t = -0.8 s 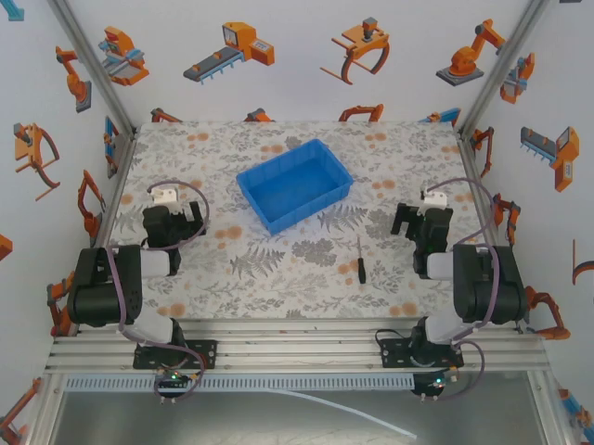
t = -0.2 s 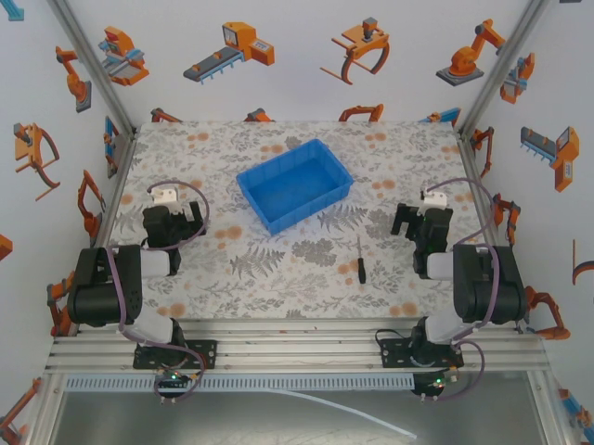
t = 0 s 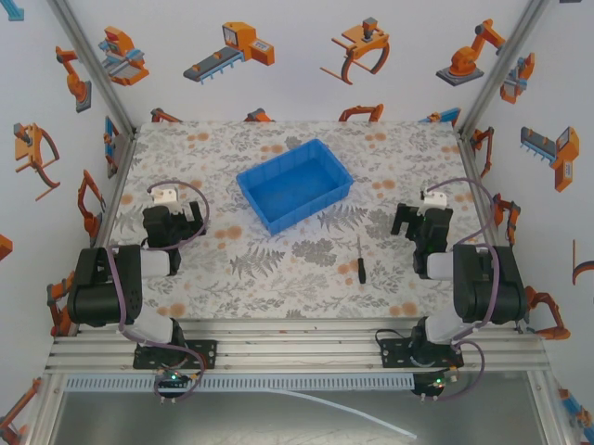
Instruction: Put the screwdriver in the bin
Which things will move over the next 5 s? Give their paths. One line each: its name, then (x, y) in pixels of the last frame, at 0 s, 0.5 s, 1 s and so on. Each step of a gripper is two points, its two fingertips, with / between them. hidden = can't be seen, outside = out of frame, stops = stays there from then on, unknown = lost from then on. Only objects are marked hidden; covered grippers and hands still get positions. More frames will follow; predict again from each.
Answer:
black-handled screwdriver: (361, 262) (361, 262) (361, 262) (361, 262) (361, 262) (361, 262) (361, 262) (361, 262) (361, 262) (362, 252) (352, 220)
left gripper: (149, 210)/(193, 202) (150, 210)/(195, 202) (147, 185)/(192, 179) (150, 179)/(199, 176) (154, 172)/(205, 173) (157, 172)/(208, 173) (164, 169)/(214, 173) (171, 171)/(220, 177) stops
right gripper: (402, 204)/(448, 210) (402, 204)/(448, 210) (405, 196)/(453, 204) (386, 201)/(432, 208) (368, 206)/(411, 212) (358, 229)/(392, 234) (354, 240)/(382, 244) (354, 245)/(377, 248) (358, 250)/(365, 251) (359, 238)/(366, 239) (349, 204)/(356, 205)

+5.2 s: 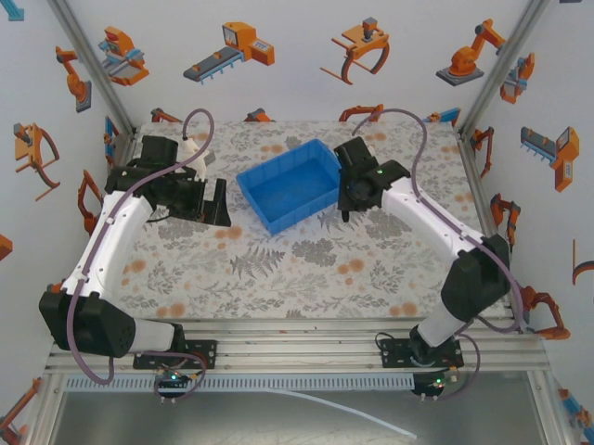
black-handled screwdriver: (345, 201) (309, 171) (310, 178) (312, 181) stops
left gripper: (173, 172)/(222, 179) (174, 172)/(223, 180) (174, 172)/(223, 180) (174, 173)/(224, 182) (173, 174)/(222, 183) (171, 174)/(220, 183) (159, 174)/(210, 176) (150, 179)/(199, 175) (147, 199)/(194, 191) (143, 202)/(190, 193) (148, 213)/(195, 204)
right gripper: (342, 185)/(349, 185) (305, 158)/(313, 158) (306, 166)/(314, 166) (309, 172)/(316, 172) (308, 164)/(324, 165) (306, 152)/(333, 155) (319, 115)/(368, 117) (363, 159)/(418, 158) (412, 206)/(463, 216) (407, 204)/(454, 214) (405, 205)/(452, 212)

